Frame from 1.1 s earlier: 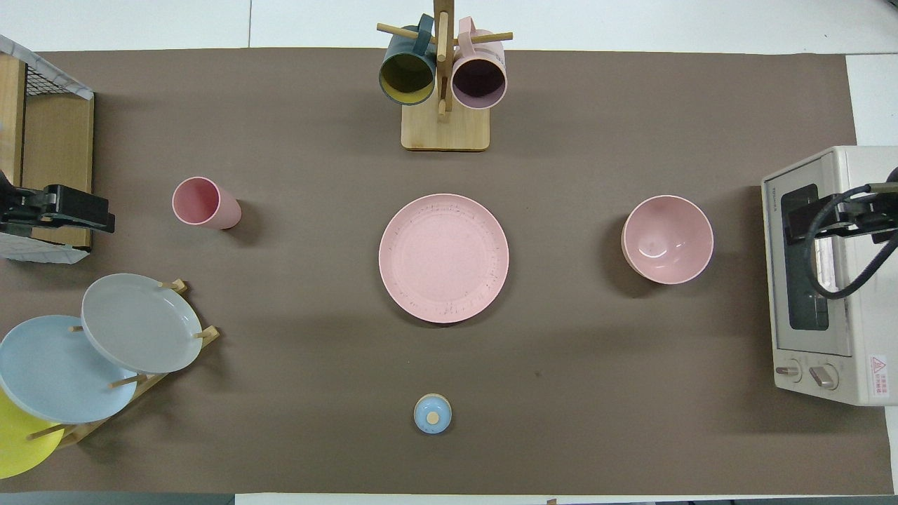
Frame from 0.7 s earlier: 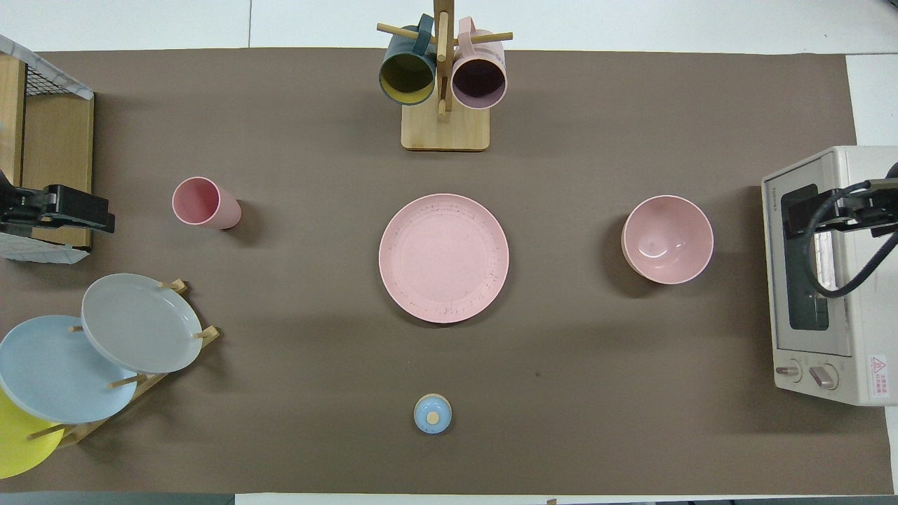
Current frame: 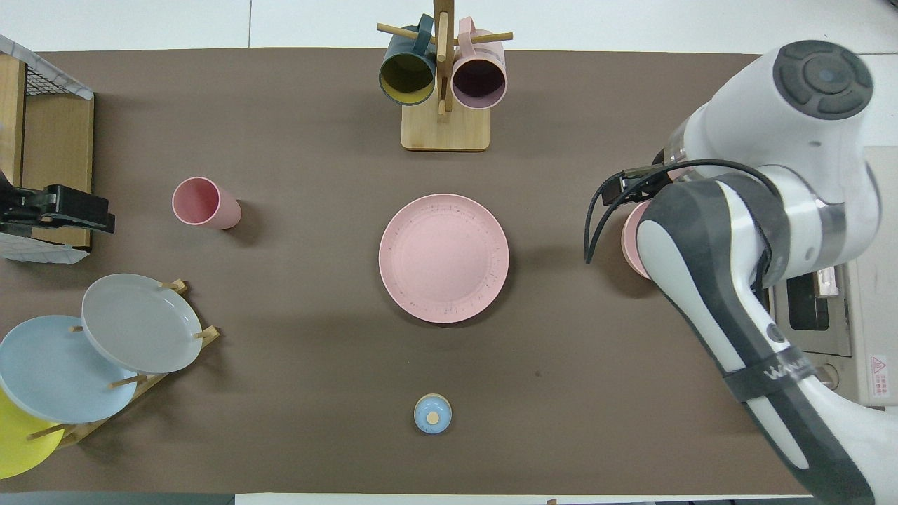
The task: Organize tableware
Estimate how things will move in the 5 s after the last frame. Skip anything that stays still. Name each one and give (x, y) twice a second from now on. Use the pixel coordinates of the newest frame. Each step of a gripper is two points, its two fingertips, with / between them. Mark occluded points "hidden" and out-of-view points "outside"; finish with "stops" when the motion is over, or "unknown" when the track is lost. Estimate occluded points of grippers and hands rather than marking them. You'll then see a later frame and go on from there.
pink bowl: (666, 240) hidden (666, 240) hidden hidden hidden (443, 248) hidden hidden hidden (436, 260)
robot's left gripper: (104, 222)/(25, 227) (104, 222)/(25, 227) (104, 222)/(25, 227) (106, 223)/(28, 227) (106, 223)/(28, 227) (104, 219)/(25, 224) (162, 188)/(98, 194) (236, 186)/(182, 193) (249, 198)/(197, 205) (244, 201)/(210, 205) (221, 192)/(219, 192)
robot's right gripper: (675, 195)/(616, 202) (642, 225)/(588, 230) (644, 239)/(597, 248) (625, 249)/(611, 252) (607, 239)/(604, 240) (429, 259)/(426, 259) (403, 256)/(401, 256) (402, 261)/(400, 261) (406, 244)/(382, 244) (562, 183)/(506, 189) (744, 211)/(668, 222)

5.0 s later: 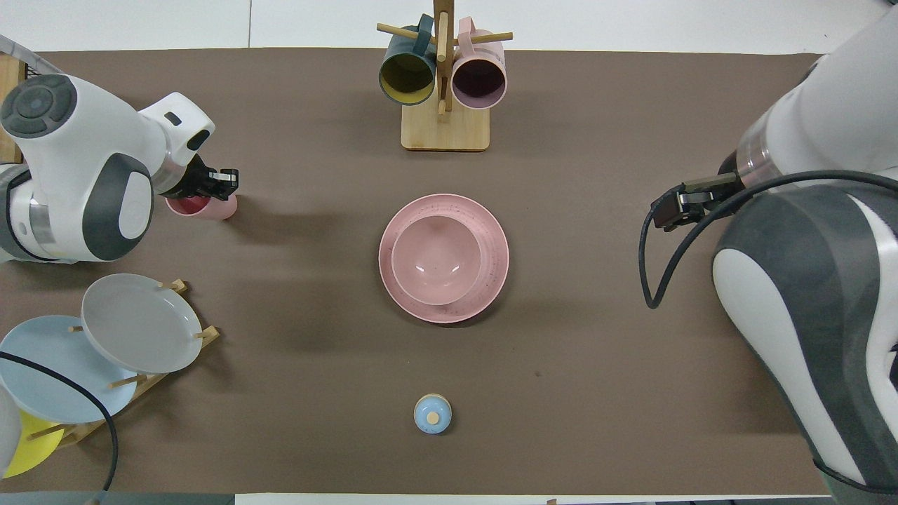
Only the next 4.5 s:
pink cup: (202, 198) (194, 173) (364, 208) hidden hidden hidden hidden (435, 258) stops
robot's left gripper: (221, 192)/(219, 192) (222, 159)/(220, 160) (403, 190)/(400, 191) (446, 233)/(444, 234) (452, 246)/(450, 247) (455, 243)/(445, 247) (413, 187)/(360, 215) (173, 169)/(98, 191) (139, 222)/(64, 234) (135, 223)/(59, 235)
robot's right gripper: (744, 211)/(668, 222) (800, 229)/(726, 236) (813, 234)/(740, 240) (825, 234)/(751, 239) (830, 231)/(756, 237) stops

